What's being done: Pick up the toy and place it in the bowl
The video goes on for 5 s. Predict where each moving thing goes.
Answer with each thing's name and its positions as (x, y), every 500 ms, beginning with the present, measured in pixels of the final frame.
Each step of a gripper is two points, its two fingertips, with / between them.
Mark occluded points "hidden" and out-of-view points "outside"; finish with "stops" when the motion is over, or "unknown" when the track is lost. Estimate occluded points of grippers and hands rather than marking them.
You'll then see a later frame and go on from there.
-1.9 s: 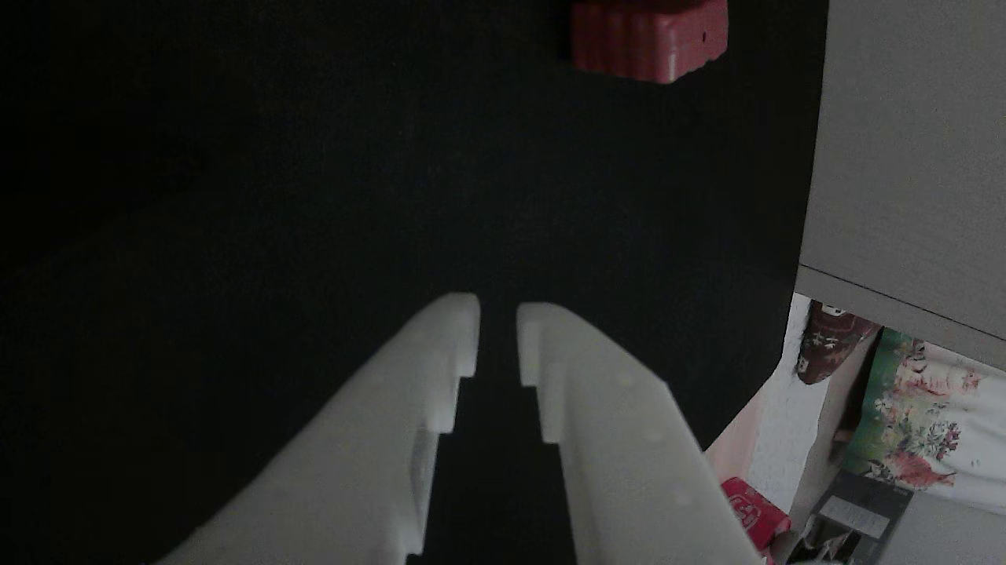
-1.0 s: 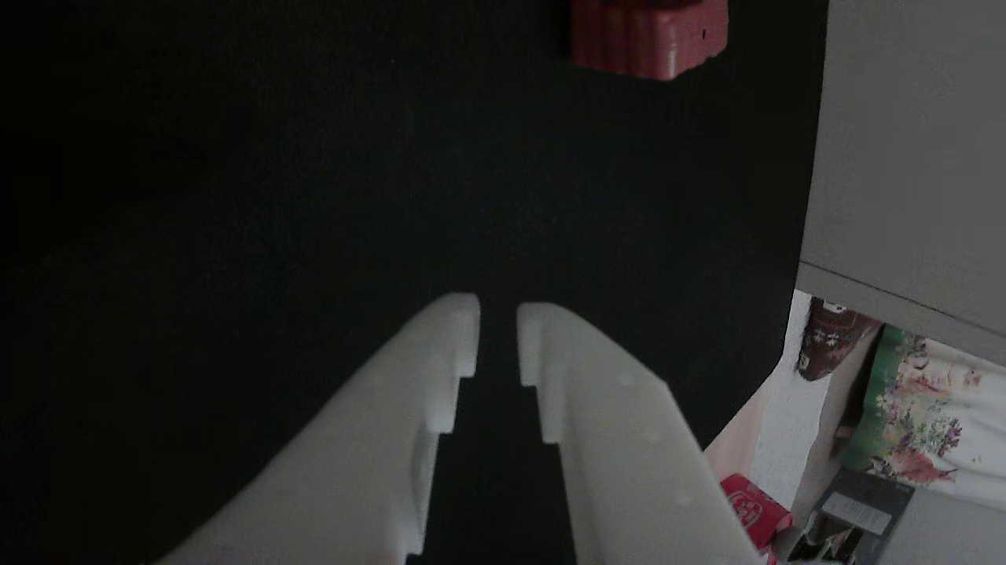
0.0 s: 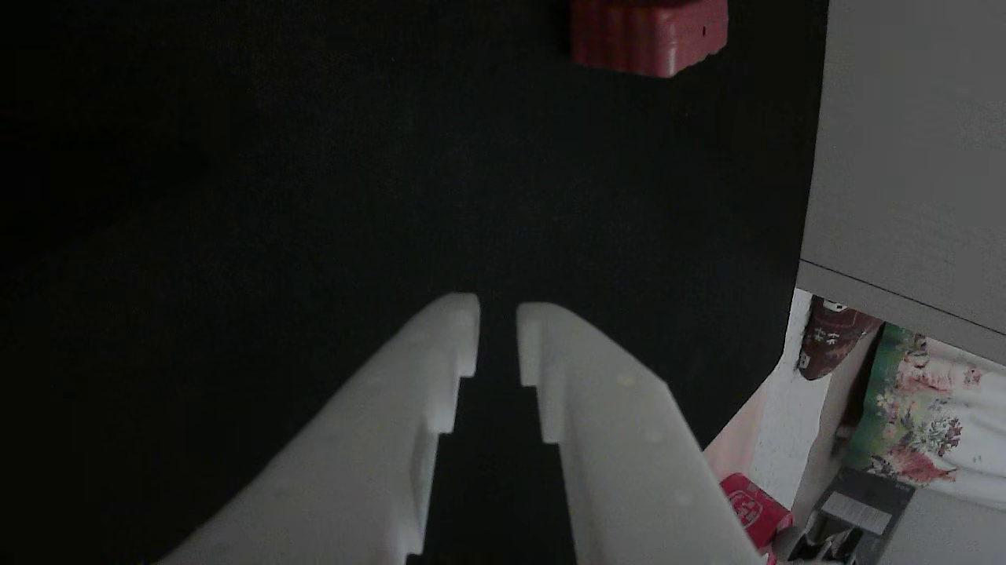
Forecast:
red toy block: (649, 31) (651, 31) (659, 31) (635, 19) (534, 38) (503, 92) (494, 153) (490, 177) (490, 196) (431, 143) (477, 185)
white gripper: (468, 298)/(527, 308) (468, 298)/(527, 308) (468, 298)/(527, 308) (468, 298)/(527, 306) (470, 297)/(528, 306) (471, 296)/(529, 305) (471, 295)/(531, 305) (472, 295)/(531, 304) (468, 298)/(528, 308) (468, 300)/(527, 309) (468, 299)/(680, 318)

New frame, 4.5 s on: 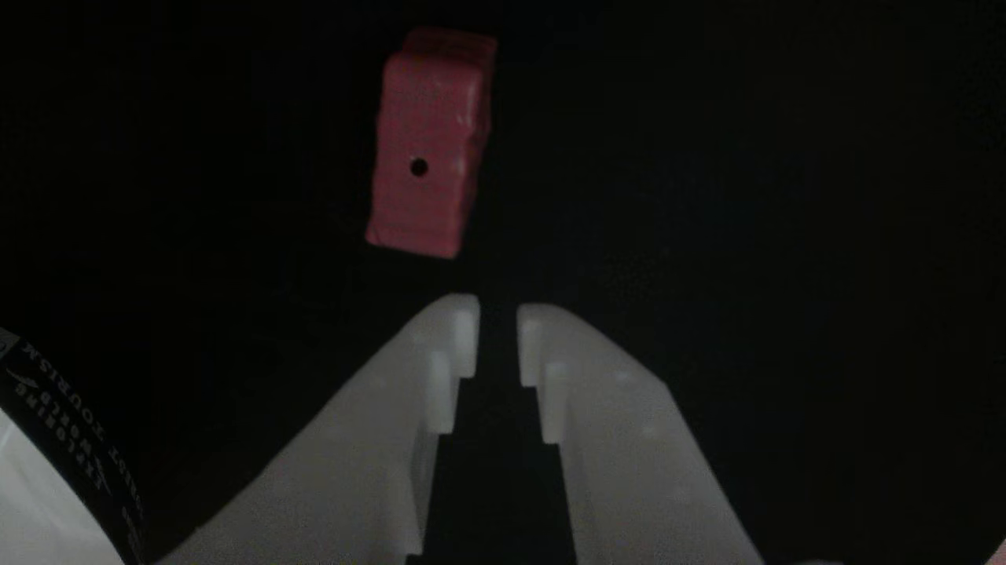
red toy block: (431, 143) (477, 185) (522, 227) (594, 237) (638, 237) (682, 270) (670, 344) (579, 352) (534, 351) stops
white gripper: (468, 300)/(527, 309) (468, 299)/(680, 318) (468, 298)/(833, 327) (468, 298)/(894, 331) (468, 298)/(894, 331) (468, 297)/(894, 331) (467, 298)/(890, 331) (464, 297)/(703, 314) (462, 299)/(609, 308) stops

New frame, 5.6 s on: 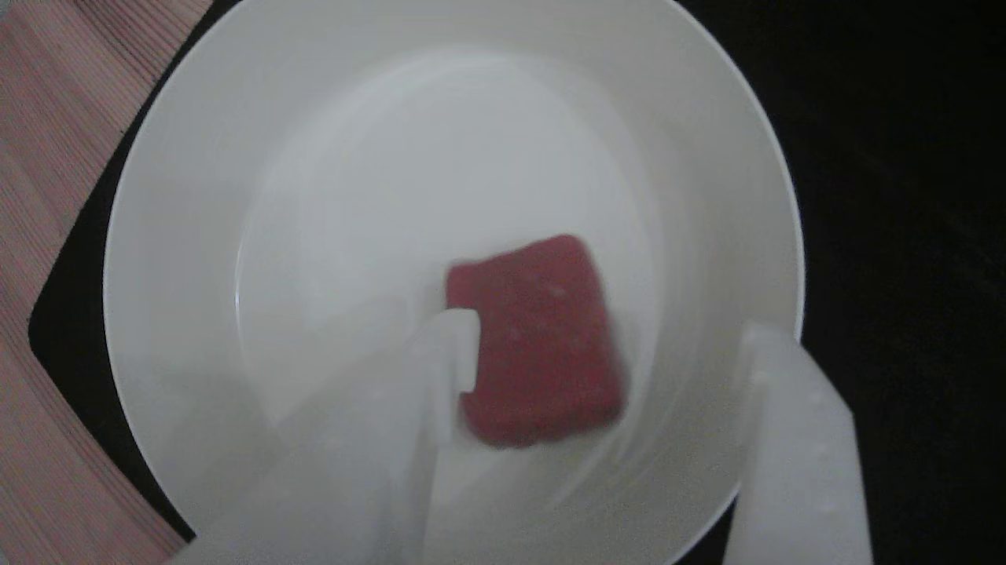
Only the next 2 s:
white gripper: (468, 314)/(756, 328) (468, 312)/(553, 322) (464, 329)/(523, 340) (466, 330)/(524, 341) (470, 320)/(528, 330)

